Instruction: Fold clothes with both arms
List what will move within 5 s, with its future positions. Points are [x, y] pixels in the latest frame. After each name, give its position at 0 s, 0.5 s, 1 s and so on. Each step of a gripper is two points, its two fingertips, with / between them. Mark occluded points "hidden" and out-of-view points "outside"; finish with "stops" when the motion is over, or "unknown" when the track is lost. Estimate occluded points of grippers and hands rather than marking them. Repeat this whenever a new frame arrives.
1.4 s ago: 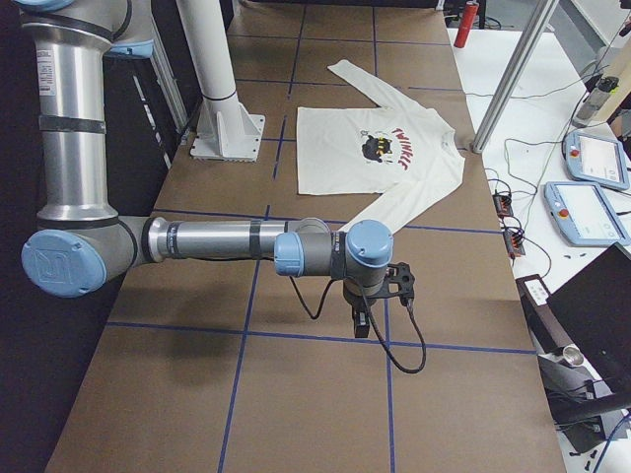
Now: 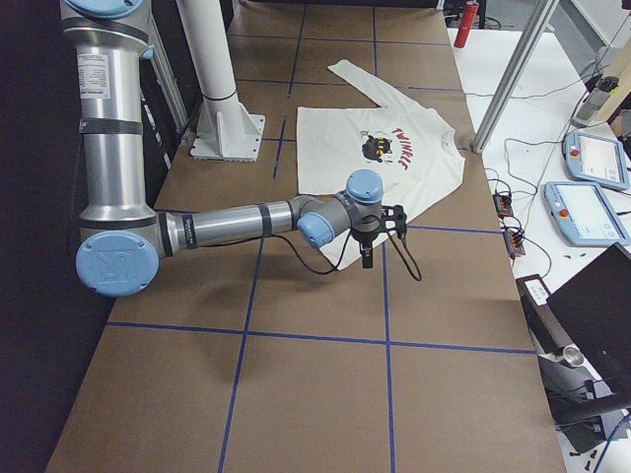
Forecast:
robot's right gripper: [363, 238]/[366, 265] [343, 236]/[341, 261] [335, 241]/[332, 265] [332, 243]/[328, 266] [331, 248]/[328, 265] [330, 249]/[328, 263] [331, 249]/[331, 250] [345, 223]/[345, 224] [387, 172]/[387, 173] [422, 101]/[422, 102] [413, 87]/[413, 88]

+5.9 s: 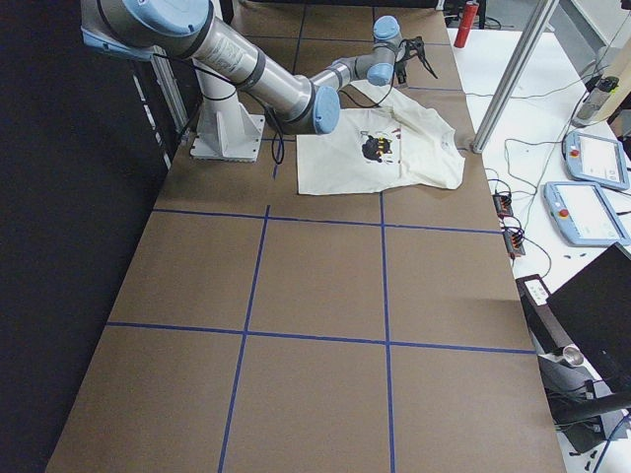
robot's left gripper: outside outside [366, 5]/[367, 12] [348, 24]/[354, 30] [337, 44]/[345, 51] [336, 52]/[344, 59] [332, 58]/[340, 65] [333, 59]/[340, 66] [333, 61]/[339, 67] stops
robot's right gripper: [403, 75]/[405, 86] [399, 76]/[402, 94] [395, 101]/[396, 119] [387, 139]/[390, 158] [380, 174]/[385, 194] [377, 178]/[382, 198] stops

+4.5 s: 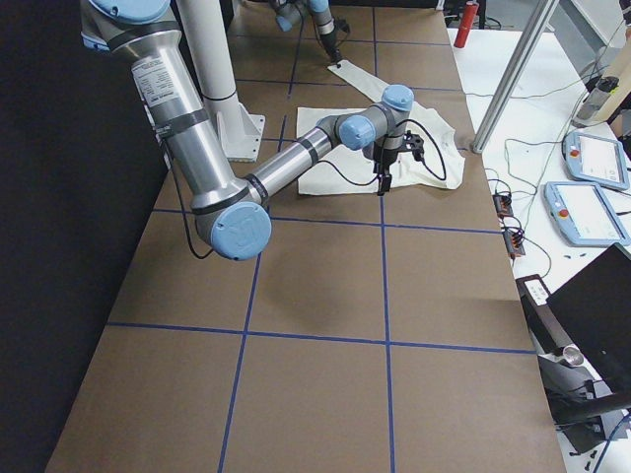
robot's left gripper: [333, 62]/[339, 68] [335, 64]/[338, 67] [336, 66]/[337, 66] [338, 63]/[338, 64] [355, 63]/[355, 63] [380, 73]/[381, 73] [408, 76]/[409, 76] [413, 106]/[413, 106] [410, 147]/[410, 147] [404, 146]/[412, 150] [389, 136]/[395, 143]
robot's right gripper: [376, 174]/[380, 195] [375, 174]/[380, 194] [375, 174]/[379, 195] [372, 180]/[376, 201] [355, 194]/[358, 215] [344, 201]/[346, 223] [343, 204]/[344, 226] [344, 203]/[344, 225] [345, 200]/[346, 222] [348, 194]/[349, 216] [344, 174]/[342, 195]

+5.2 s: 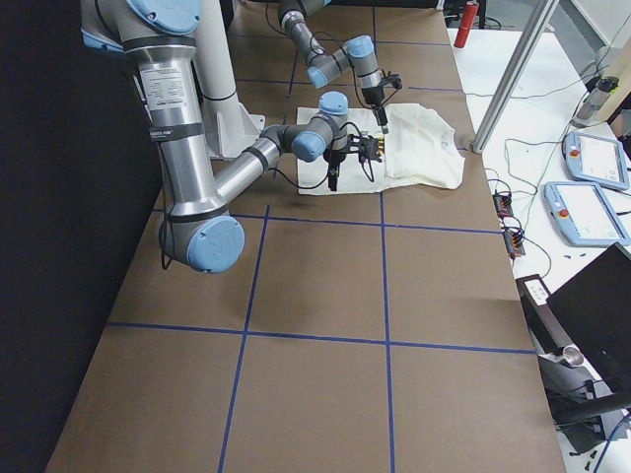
robot's left gripper: [381, 125]/[385, 133] [363, 89]/[364, 98] [361, 84]/[361, 93] [361, 83]/[361, 91] [360, 82]/[361, 90] [361, 82]/[361, 90] [360, 83]/[361, 91] [360, 83]/[361, 91] [360, 83]/[360, 91] [348, 85]/[351, 94] [309, 99]/[314, 106]
robot's right gripper: [336, 170]/[334, 190] [316, 172]/[311, 190] [308, 180]/[302, 198] [306, 182]/[302, 199] [305, 186]/[302, 194] [302, 184]/[300, 190] [303, 187]/[301, 194] [305, 189]/[304, 194] [305, 191]/[304, 191] [305, 187]/[305, 187] [307, 177]/[307, 178]

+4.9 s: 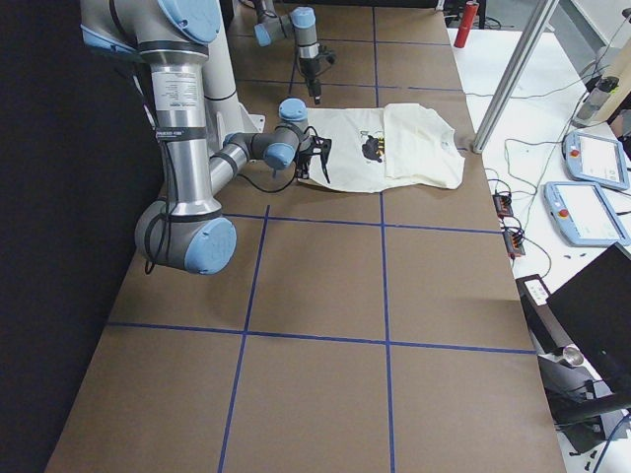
cream long-sleeve printed shirt: [380, 148] [380, 148] [380, 148] [381, 148] [381, 148] [381, 148] [379, 146] [375, 145] [360, 146] [349, 147] [354, 148]
robot's left gripper: [314, 97]/[319, 104] [300, 105]/[305, 114] [300, 105]/[305, 115] [302, 106]/[306, 114] [302, 107]/[305, 113] [303, 110]/[304, 111] [304, 108]/[304, 108] [301, 97]/[301, 97] [290, 86]/[290, 87] [278, 80]/[278, 80] [288, 77]/[288, 77]
robot's right gripper: [307, 178]/[307, 178] [309, 177]/[309, 178] [310, 177]/[310, 177] [311, 177]/[310, 177] [311, 177]/[311, 177] [312, 177]/[312, 178] [312, 176]/[312, 176] [304, 169]/[304, 169] [278, 163]/[278, 164] [266, 158]/[266, 159] [303, 155]/[303, 155]

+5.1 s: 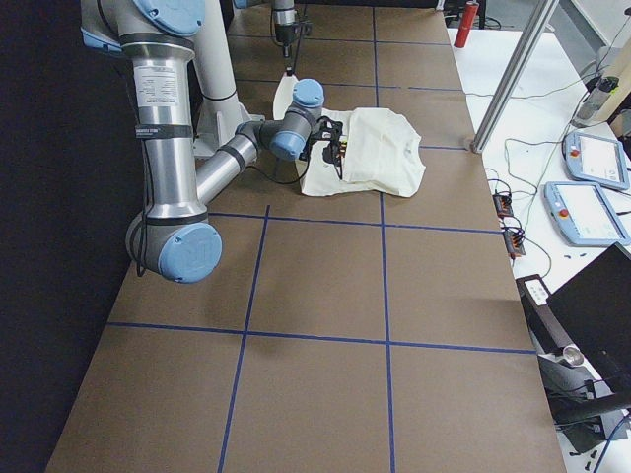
cream long-sleeve printed shirt: [355, 148] [366, 148] [375, 149] [380, 148] stops
robot's left gripper: [291, 76]/[291, 76] [326, 68]/[326, 68] [354, 69]/[354, 69] [383, 85]/[383, 85] [394, 91]/[394, 92] [397, 95]/[397, 95] [399, 95]/[399, 96] [398, 92]/[401, 97] [393, 81]/[398, 88] stops
robot's right gripper: [309, 156]/[309, 157] [354, 162]/[354, 162] [390, 158]/[390, 158] [413, 162]/[413, 163] [417, 174]/[417, 175] [420, 172]/[420, 173] [418, 172]/[418, 172] [417, 165]/[414, 178] [384, 168]/[380, 189] [359, 178]/[355, 198] [352, 182]/[350, 192]

